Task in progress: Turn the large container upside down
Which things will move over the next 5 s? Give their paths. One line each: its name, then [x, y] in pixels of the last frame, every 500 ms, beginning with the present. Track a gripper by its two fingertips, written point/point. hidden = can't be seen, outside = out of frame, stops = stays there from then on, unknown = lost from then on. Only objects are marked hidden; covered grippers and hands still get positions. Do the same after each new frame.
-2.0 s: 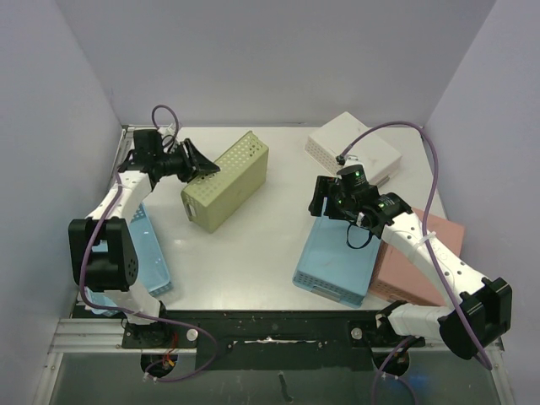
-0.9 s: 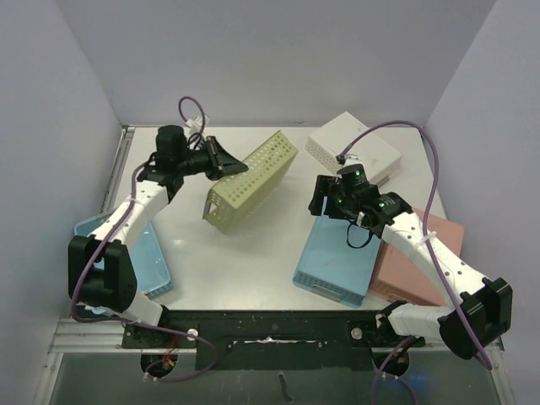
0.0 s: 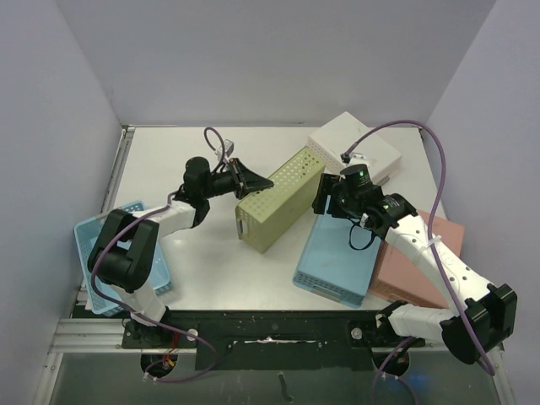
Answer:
green perforated basket: [281, 198] [266, 194] [253, 192] [241, 193] [221, 201] [220, 202] [220, 202] [220, 202] [214, 200] [200, 187] [195, 182]
blue perforated basket: [123, 257] [123, 257] [123, 257] [123, 257] [123, 257] [123, 257] [123, 257] [130, 257] [149, 229] [162, 206] [191, 191]
robot's left gripper: [273, 184]/[273, 184] [255, 180]/[255, 180] [236, 177]/[236, 176] [211, 181]/[214, 178] [187, 195]/[198, 189] [154, 206]/[172, 196] [141, 234]/[157, 220] [160, 225]/[160, 225] [159, 199]/[159, 199] [160, 174]/[160, 174] [199, 166]/[199, 166]
robot's right gripper: [315, 204]/[335, 207] [316, 204]/[337, 207] [317, 203]/[338, 206] [318, 203]/[338, 206] [315, 202]/[336, 205] [311, 198]/[332, 200] [308, 196]/[329, 199] [280, 202]/[298, 204] [249, 231]/[266, 229] [219, 182]/[234, 183] [276, 190]/[293, 192]

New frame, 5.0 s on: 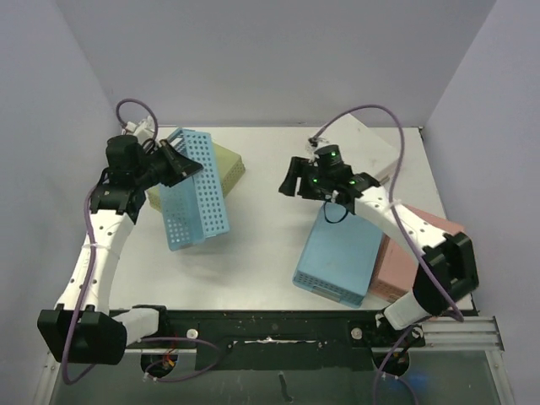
blue perforated basket: [192, 190] [258, 202] [273, 216] [284, 222] [279, 225] [279, 225] [278, 225] [279, 225] [281, 225] [281, 219] [261, 199]
robot's left gripper: [203, 166]/[203, 166] [270, 181]/[270, 181] [269, 191]/[269, 191] [246, 189]/[250, 182] [230, 201]/[238, 196] [234, 204]/[243, 201] [238, 211]/[247, 208] [244, 214]/[252, 213] [251, 215]/[255, 214] [253, 208]/[253, 208] [233, 184]/[233, 184]
robot's right gripper: [281, 189]/[298, 192] [345, 174]/[367, 181] [347, 187]/[369, 194] [348, 187]/[370, 194] [342, 189]/[364, 196] [323, 209]/[342, 215] [316, 208]/[335, 215] stops

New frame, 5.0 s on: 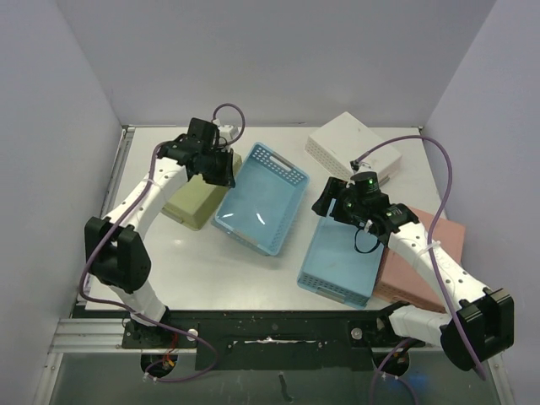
blue perforated basket: [262, 199] [245, 192] [231, 192] [239, 192] [247, 192] [262, 192] [262, 192] [262, 192] [254, 193] [242, 194] [246, 198]
robot's left gripper: [235, 185]/[235, 185] [219, 179]/[219, 179] [210, 178]/[210, 178] [226, 174]/[228, 175] [245, 175]/[256, 181] [274, 177]/[285, 182] [273, 167]/[284, 170] [216, 153]/[225, 150] [224, 177]/[229, 172] [215, 177]/[219, 171] [208, 179]/[212, 174]
robot's right gripper: [314, 207]/[333, 213] [314, 207]/[333, 213] [314, 207]/[332, 212] [314, 206]/[332, 212] [320, 202]/[339, 208] [323, 200]/[341, 207] [314, 193]/[333, 199] [271, 176]/[290, 179] [268, 172]/[271, 173] [245, 178]/[245, 178] [253, 182]/[264, 186]

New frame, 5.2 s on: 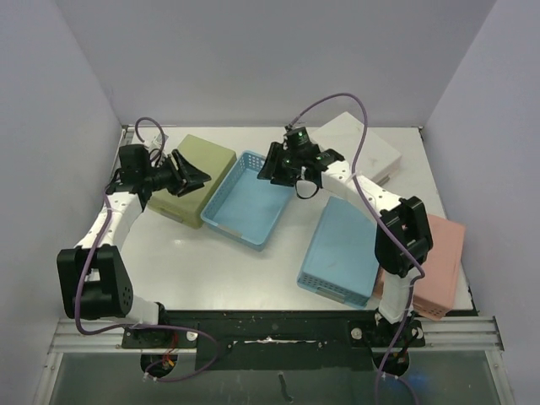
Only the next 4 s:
green perforated basket: [192, 181] [192, 181] [192, 181] [192, 181] [185, 179] [173, 175] stops
blue perforated basket: [248, 200] [262, 212] [268, 222] [266, 224] [251, 216] [225, 210] [229, 221] [246, 224] [250, 220]
robot's left gripper: [205, 183]/[210, 178] [198, 189]/[204, 184] [196, 186]/[203, 181] [193, 186]/[201, 181] [191, 183]/[199, 178] [180, 133]/[187, 128] [185, 141]/[191, 136] [184, 149]/[194, 142] [168, 156]/[186, 147]
robot's right gripper: [259, 177]/[269, 181] [256, 225]/[267, 225] [243, 184]/[263, 184] [232, 202]/[249, 204] [223, 199]/[224, 199] [189, 182]/[189, 183] [233, 189]/[233, 189] [262, 167]/[277, 178] [333, 147]/[363, 156]

